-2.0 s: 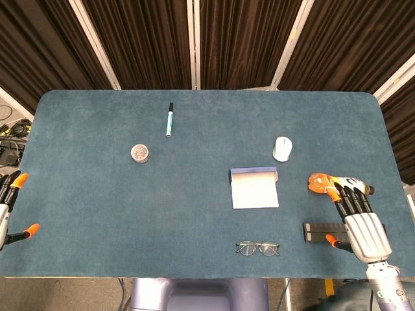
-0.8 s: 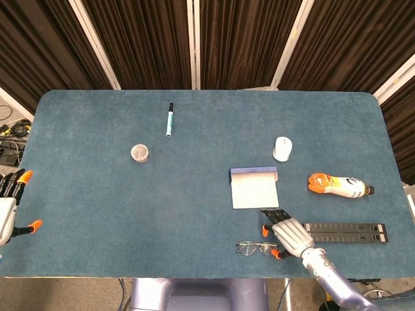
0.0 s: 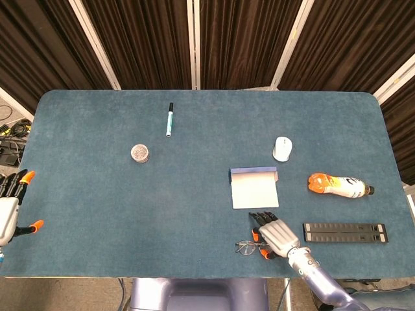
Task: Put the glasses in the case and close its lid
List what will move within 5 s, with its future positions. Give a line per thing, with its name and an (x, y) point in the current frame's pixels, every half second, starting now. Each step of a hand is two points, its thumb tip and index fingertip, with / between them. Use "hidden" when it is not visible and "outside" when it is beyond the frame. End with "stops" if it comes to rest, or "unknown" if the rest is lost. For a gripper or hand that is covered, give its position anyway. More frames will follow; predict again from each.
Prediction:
wire-frame glasses: (257, 247) (255, 246) (254, 240) (255, 211) (257, 187) (255, 180) (254, 178) stops
left robot hand: (43, 222)/(34, 172) (43, 221)/(34, 172) (43, 221)/(34, 171) (40, 217)/(30, 168) (39, 214)/(28, 166) (39, 213)/(27, 166) (38, 213)/(28, 166) (38, 213)/(27, 166) (38, 213)/(27, 166) (39, 213)/(28, 166) (40, 215)/(30, 167)
right robot hand: (261, 250)/(256, 240) (259, 248)/(257, 243) (256, 240)/(255, 236) (256, 212)/(256, 208) (258, 188)/(257, 185) (256, 184)/(254, 171) (255, 190)/(247, 152) (256, 191)/(245, 153) (261, 184)/(249, 148) (261, 186)/(249, 148) (261, 201)/(245, 164)

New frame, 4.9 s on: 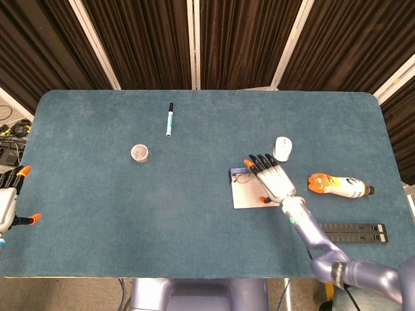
wire-frame glasses: (254, 177) (254, 177) (254, 177) (254, 177) (254, 176) (253, 174) (252, 170) (252, 167) (251, 176) (250, 192) (249, 200)
blue glasses case: (254, 187) (254, 187) (254, 187) (254, 187) (254, 187) (254, 185) (252, 179) (251, 174) (250, 180) (249, 193) (249, 200)
right robot hand: (261, 199)/(245, 161) (261, 208)/(244, 173) (260, 210)/(244, 178) (260, 209)/(243, 178) (259, 209)/(246, 183) (259, 207)/(248, 183) (258, 199)/(249, 181) (257, 192)/(249, 177) (255, 191)/(250, 180) (258, 200)/(251, 191) (257, 206)/(250, 198)

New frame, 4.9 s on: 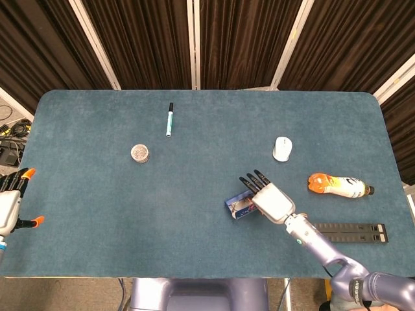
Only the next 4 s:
right robot hand: (258, 206)/(251, 198) (252, 205)/(246, 198) (253, 204)/(246, 195) (253, 205)/(231, 178) (260, 211)/(235, 182) (261, 215)/(236, 188) (258, 214)/(242, 196) (263, 216)/(238, 188) (296, 214)/(282, 172)

